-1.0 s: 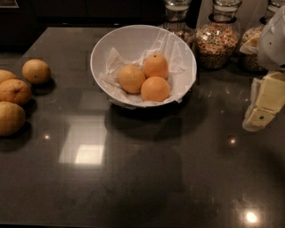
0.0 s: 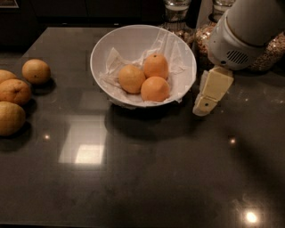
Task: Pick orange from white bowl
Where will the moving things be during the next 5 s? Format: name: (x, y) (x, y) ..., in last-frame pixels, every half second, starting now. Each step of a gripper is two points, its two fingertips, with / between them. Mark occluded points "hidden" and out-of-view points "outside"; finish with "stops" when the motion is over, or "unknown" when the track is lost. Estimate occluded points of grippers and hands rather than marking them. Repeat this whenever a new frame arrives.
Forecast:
robot gripper: (199, 113)/(206, 45) (188, 110)/(202, 46) (178, 106)/(199, 47) (167, 95)/(191, 46) (160, 93)/(186, 49) (155, 95)/(181, 52) (150, 97)/(176, 56) (148, 94)/(173, 61) (149, 92)/(169, 67) (145, 95)/(164, 74) (142, 98)/(162, 78)

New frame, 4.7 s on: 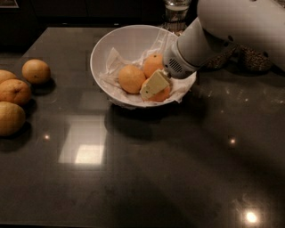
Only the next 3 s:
orange: (155, 90) (156, 90) (156, 90) (156, 90) (156, 90) (157, 85) (159, 79)
robot gripper: (143, 97)/(163, 77) (141, 98)/(161, 79) (141, 99)/(161, 82) (142, 99)/(162, 84) (143, 99)/(162, 85) (145, 93)/(163, 80) (147, 86)/(164, 75)

